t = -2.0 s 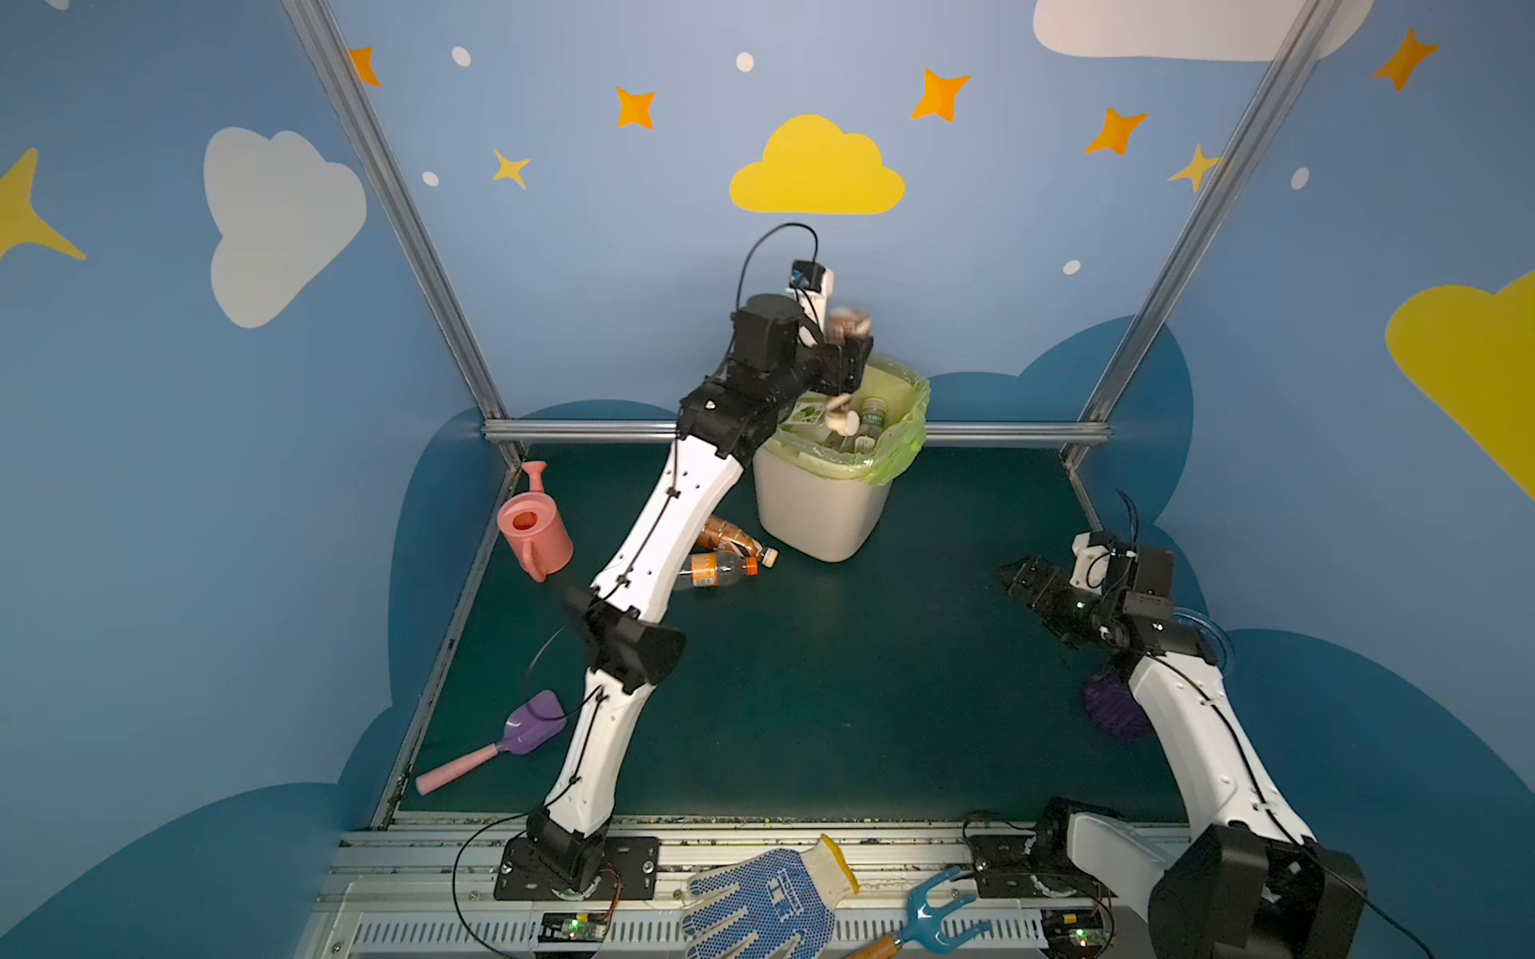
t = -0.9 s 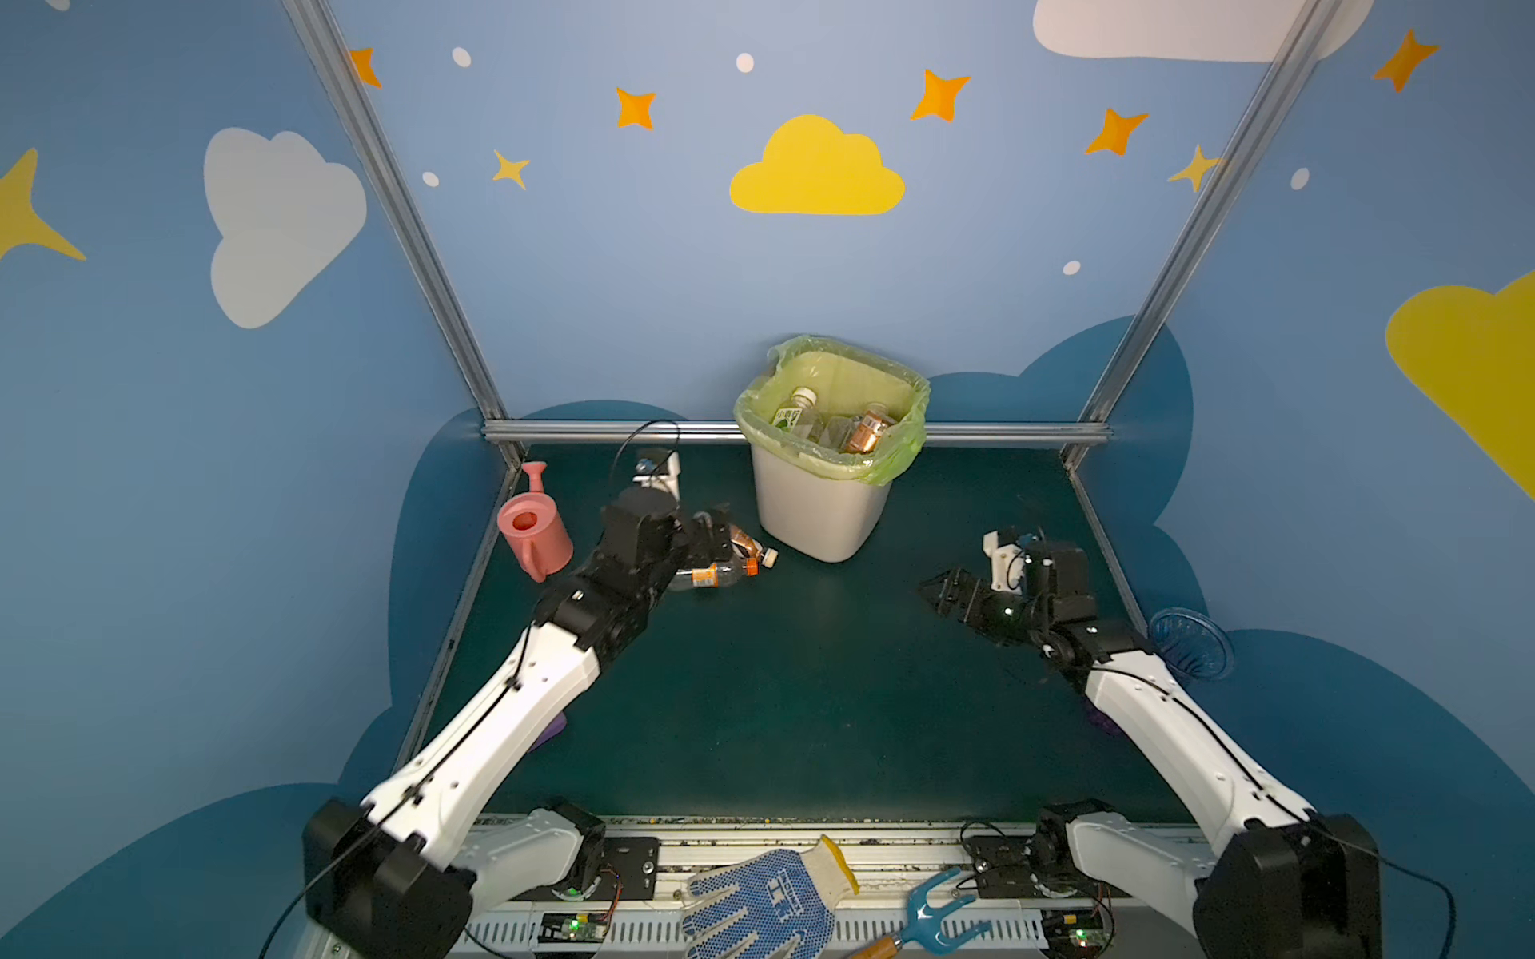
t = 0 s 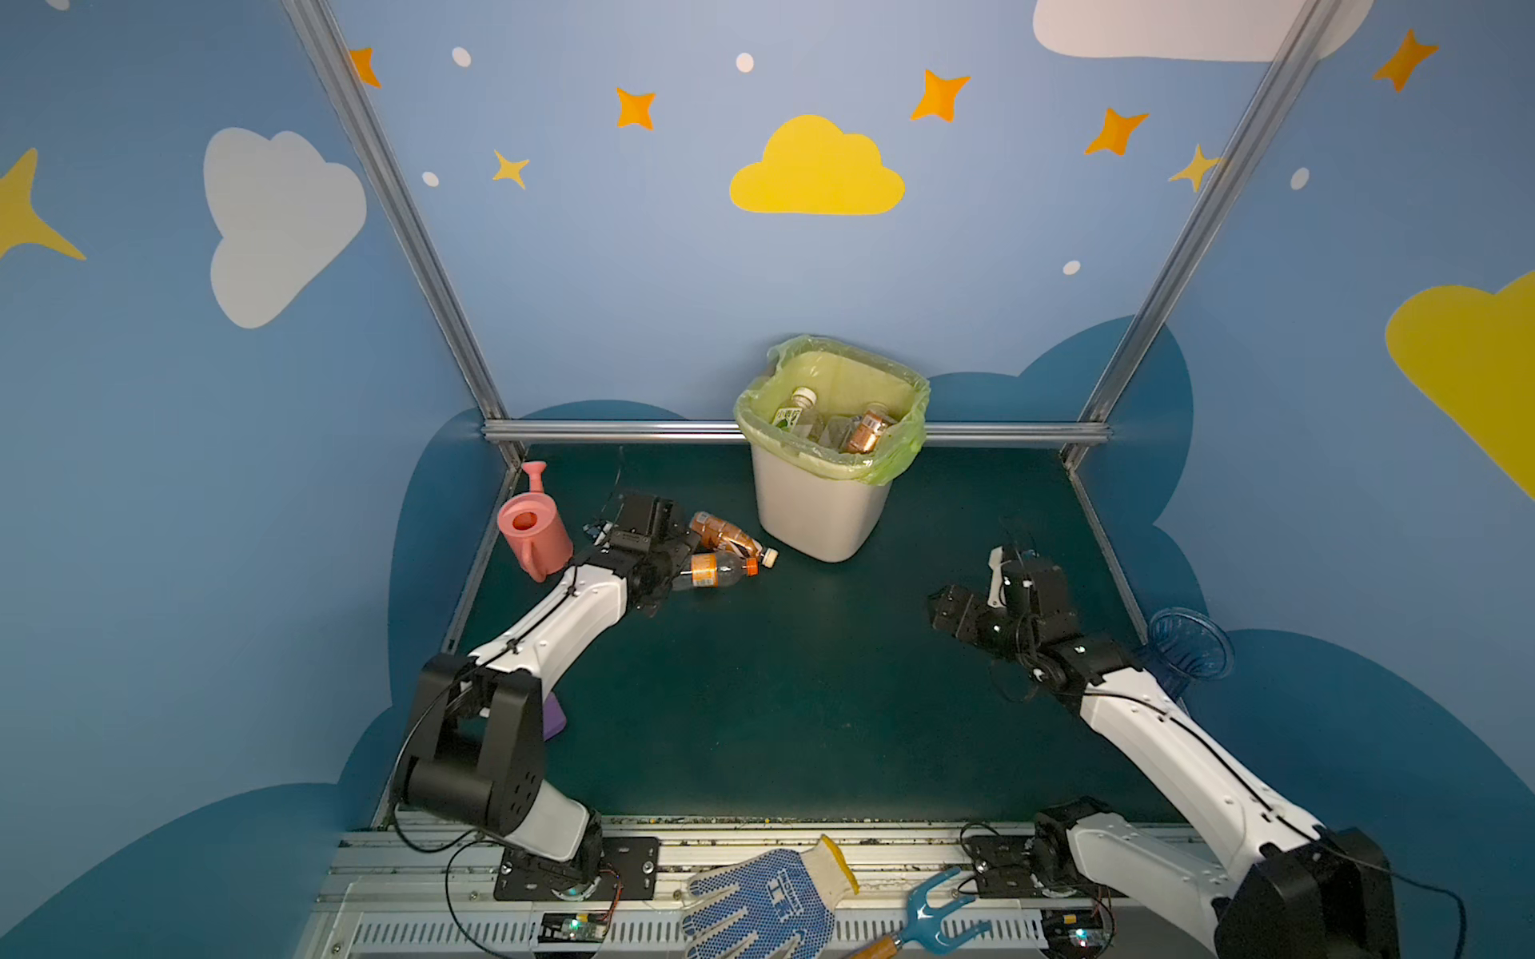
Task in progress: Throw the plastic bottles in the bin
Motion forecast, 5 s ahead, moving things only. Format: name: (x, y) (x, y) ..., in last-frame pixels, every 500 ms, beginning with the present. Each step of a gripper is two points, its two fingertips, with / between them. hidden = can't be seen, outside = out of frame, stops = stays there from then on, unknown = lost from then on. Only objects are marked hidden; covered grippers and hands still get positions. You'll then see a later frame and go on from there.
clear bottle with orange cap: (710, 571) (710, 571) (710, 571) (696, 585) (689, 587) (739, 502) (805, 407) (807, 399) (812, 418) stops
left gripper: (688, 544)/(688, 578) (707, 556)/(684, 615) (715, 556)/(698, 607) (695, 568)/(682, 609) (686, 571)/(672, 611) (738, 466)/(738, 494) (807, 343)/(825, 356) (741, 335)/(771, 339) (655, 513)/(680, 542) (617, 624)/(641, 655) (612, 656)/(634, 685)
right gripper: (931, 619)/(945, 587) (973, 649)/(992, 618) (983, 659)/(1000, 628) (987, 659)/(1006, 630) (988, 659)/(1007, 631) (995, 652)/(1013, 623) (1003, 642)/(1020, 613) (983, 640)/(998, 610) (917, 640)/(928, 607) (799, 627)/(793, 589) (740, 596)/(736, 554)

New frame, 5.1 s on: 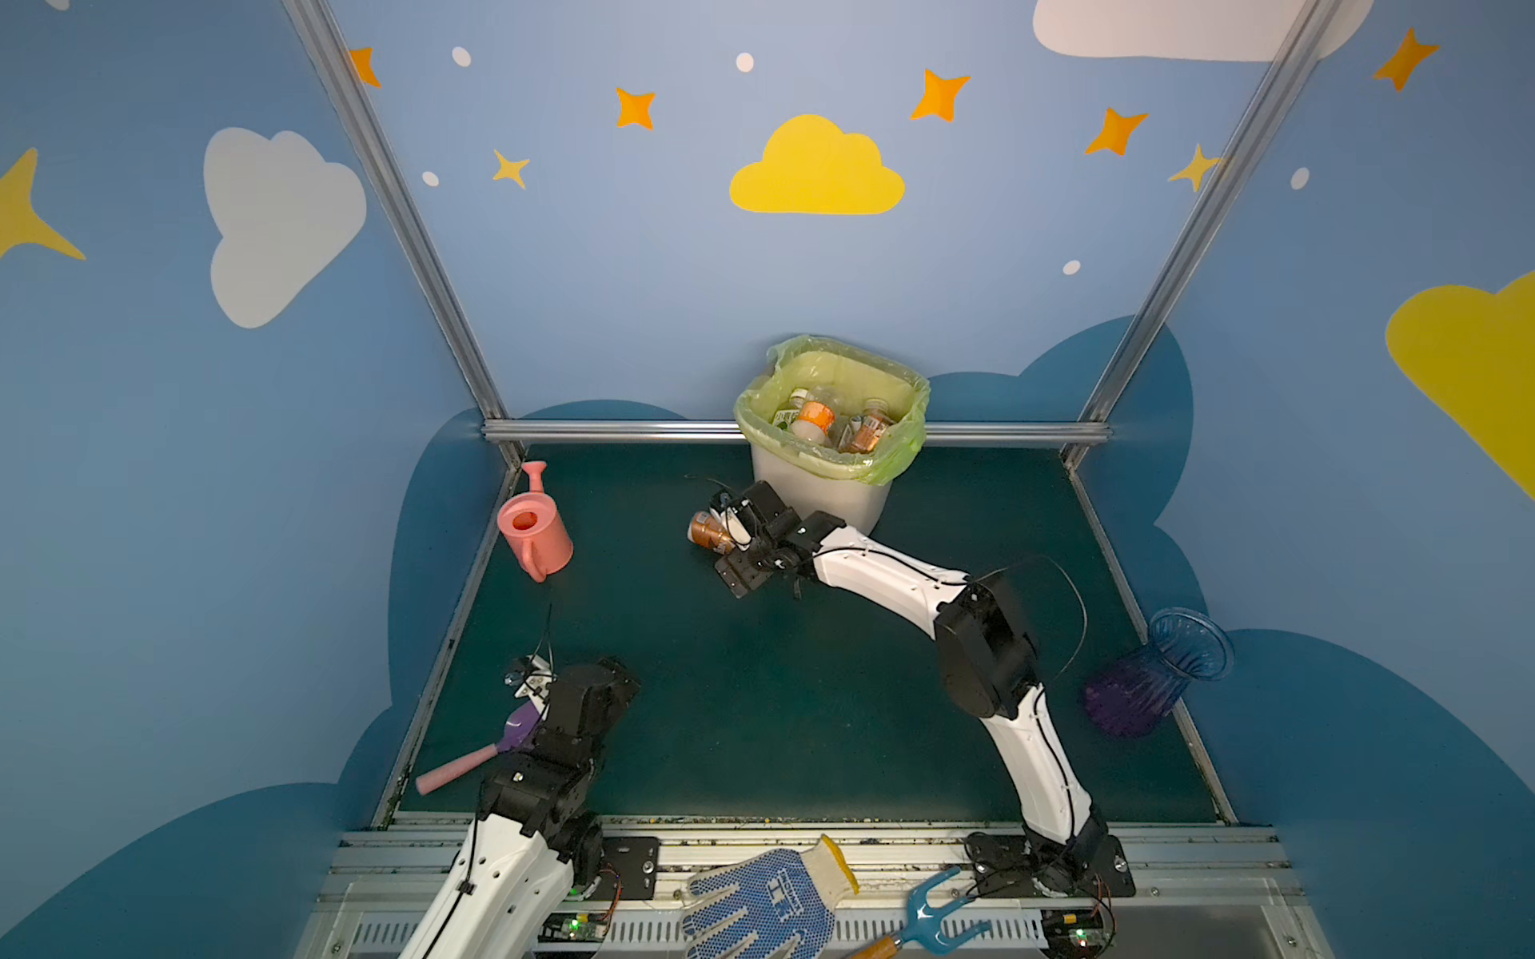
brown coffee bottle: (732, 539) (731, 541) (729, 544) (736, 563) (772, 638) (770, 640) (768, 618) (762, 584) (913, 316) (834, 381) (855, 383)
right gripper: (732, 590)/(729, 547) (726, 579)/(737, 538) (729, 568)/(744, 532) (741, 583)/(760, 554) (777, 659)/(799, 631) (762, 667)/(797, 634) (753, 639)/(788, 609) (757, 602)/(785, 577) (873, 331)/(942, 347) (824, 376)/(853, 372) (921, 338)/(918, 274)

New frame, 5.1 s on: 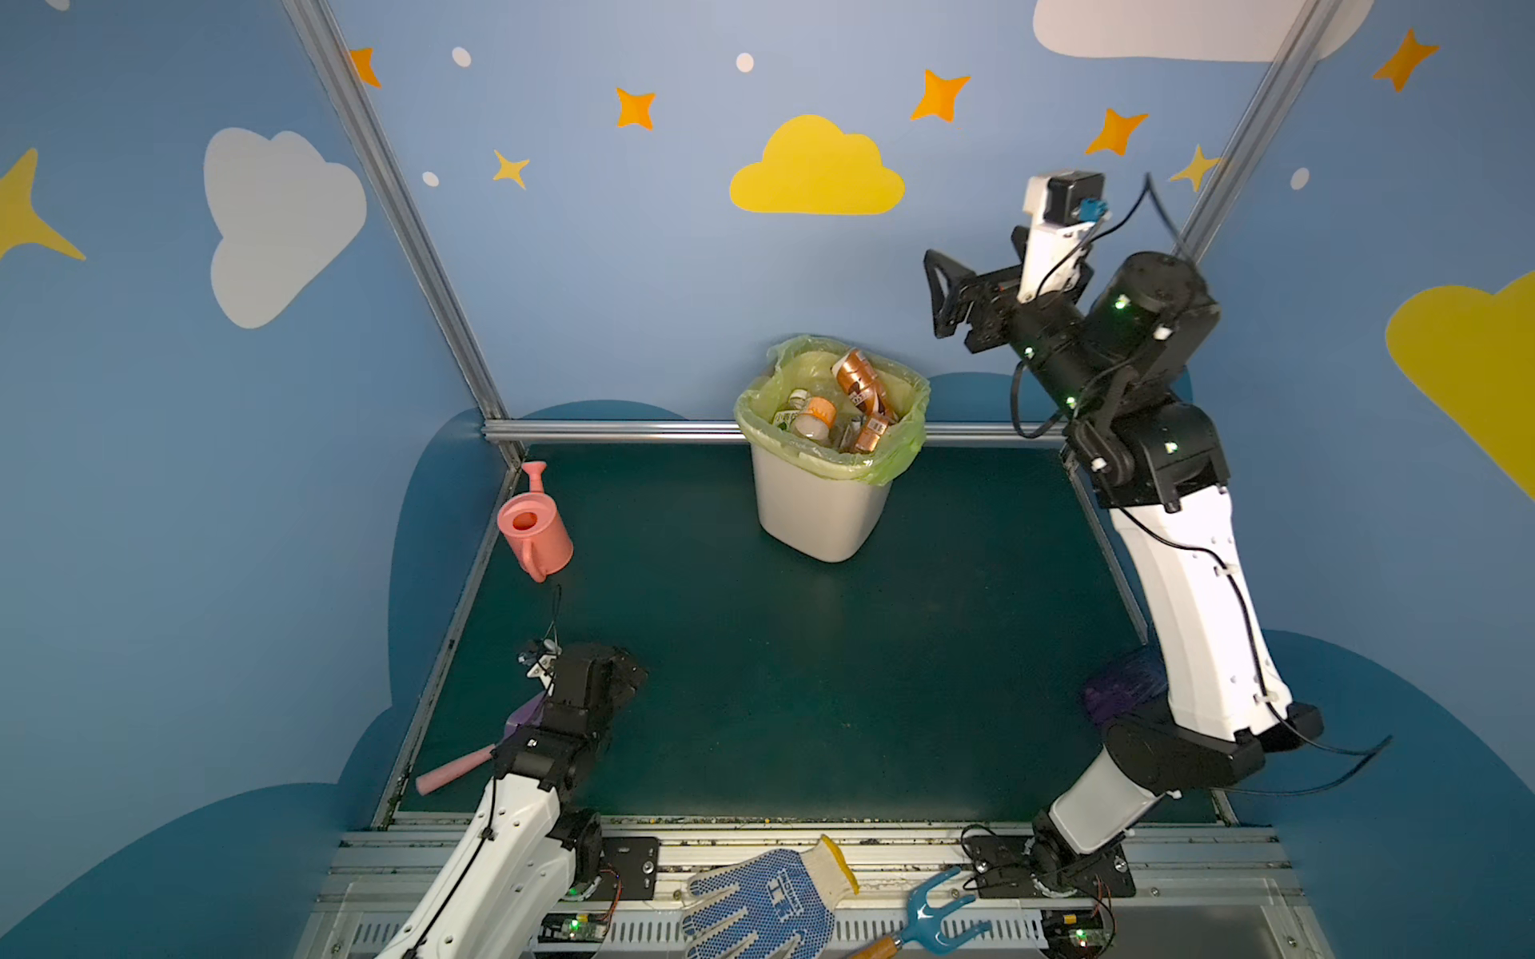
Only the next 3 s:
left gripper: (621, 650)/(645, 678) (618, 637)/(640, 665) (614, 591)/(631, 615) (580, 595)/(629, 593) (542, 613)/(628, 590) (552, 592)/(636, 583) (552, 592)/(638, 585)
right gripper: (940, 331)/(931, 254) (928, 520)/(924, 482) (979, 634)/(979, 600) (977, 622)/(976, 587) stops

